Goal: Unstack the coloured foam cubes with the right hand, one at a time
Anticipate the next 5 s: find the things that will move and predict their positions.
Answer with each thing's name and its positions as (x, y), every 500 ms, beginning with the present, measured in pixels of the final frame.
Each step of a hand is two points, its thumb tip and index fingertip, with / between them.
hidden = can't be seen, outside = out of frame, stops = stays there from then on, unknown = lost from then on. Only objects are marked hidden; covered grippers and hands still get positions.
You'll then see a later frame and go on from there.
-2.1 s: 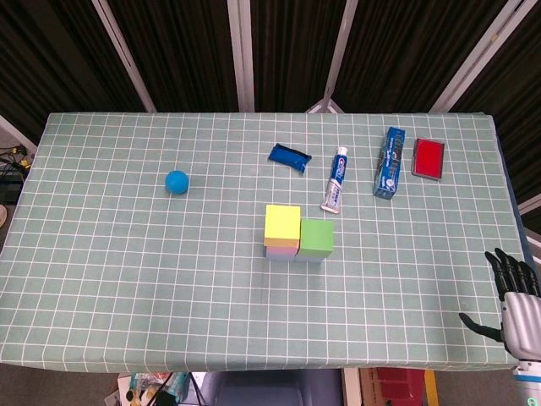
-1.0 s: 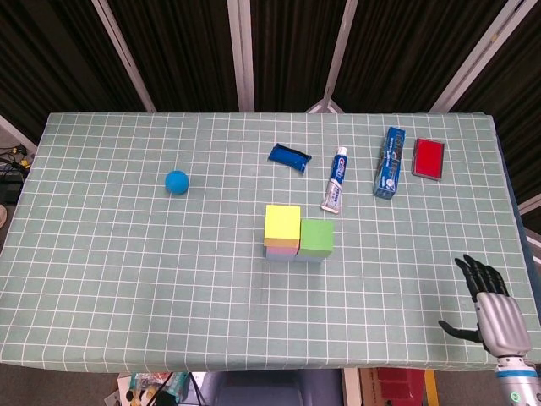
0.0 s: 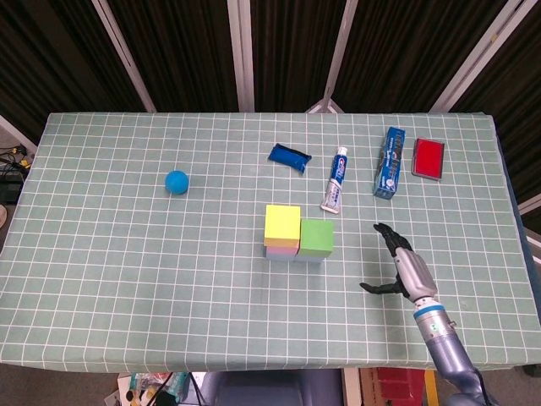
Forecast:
green foam cube: (315, 238) (315, 238) (316, 237) (330, 231) (386, 213) (428, 225) (434, 244) stops
light blue foam cube: (310, 246) (310, 246) (311, 245) (317, 241) (325, 236) stops
five-fingered robot hand: (361, 284)/(374, 226) (330, 276)/(342, 218) (311, 260)/(327, 203) (320, 244)/(341, 195) (373, 226)/(396, 196) (415, 237)/(440, 205) (415, 251)/(439, 201) (375, 261)/(389, 207) (339, 258)/(347, 203) (327, 249)/(335, 196) (320, 247)/(329, 195)

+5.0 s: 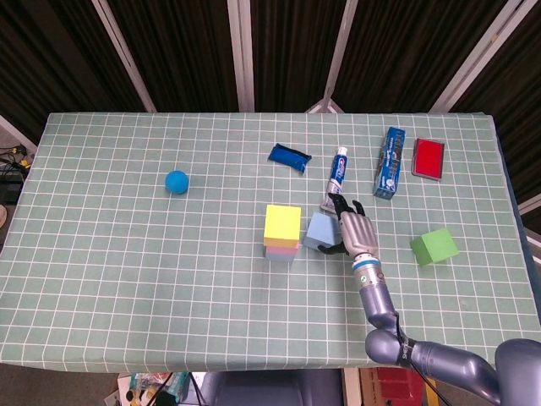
light blue foam cube: (322, 233) (320, 233) (320, 233) (357, 223) (415, 251) (443, 286) (450, 304) (441, 307) (434, 304) stops
five-fingered robot hand: (320, 247)/(329, 195) (314, 250)/(323, 196) (313, 247)/(319, 210) (347, 236)/(357, 202) (405, 264)/(420, 228) (436, 298)/(450, 261) (442, 316)/(452, 279) (437, 320)/(444, 278) (422, 302)/(431, 249) (374, 269)/(383, 215) (316, 255)/(323, 202)

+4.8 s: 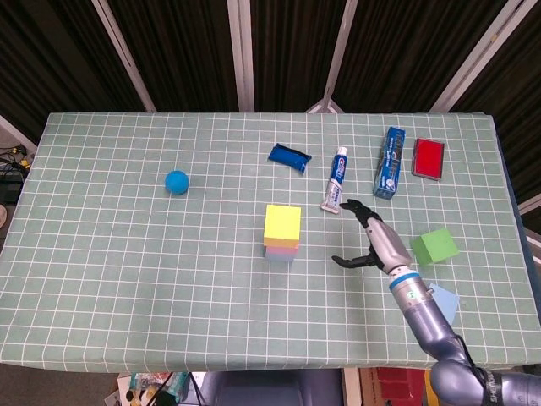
yellow foam cube: (282, 226) (282, 226) (279, 226) (282, 218) (314, 189) (332, 198) (329, 235) stops
five-fingered robot hand: (333, 257)/(341, 205) (291, 251)/(298, 199) (275, 250)/(281, 199) (277, 236)/(286, 190) (306, 208)/(322, 167) (325, 208)/(344, 164) (323, 226)/(342, 168) (323, 256)/(336, 196) (299, 261)/(313, 200) (277, 264)/(290, 204) (267, 258)/(280, 203)

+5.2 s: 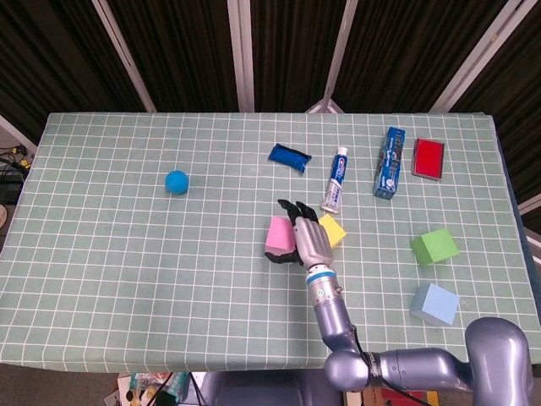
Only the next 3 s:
pink foam cube: (283, 237) (285, 235) (330, 238) (375, 259) (380, 284) (371, 284) (359, 282)
five-fingered robot hand: (266, 254)/(279, 201) (273, 249)/(284, 211) (318, 252)/(329, 217) (364, 273)/(375, 238) (370, 296)/(379, 262) (362, 296)/(370, 263) (355, 296)/(365, 253)

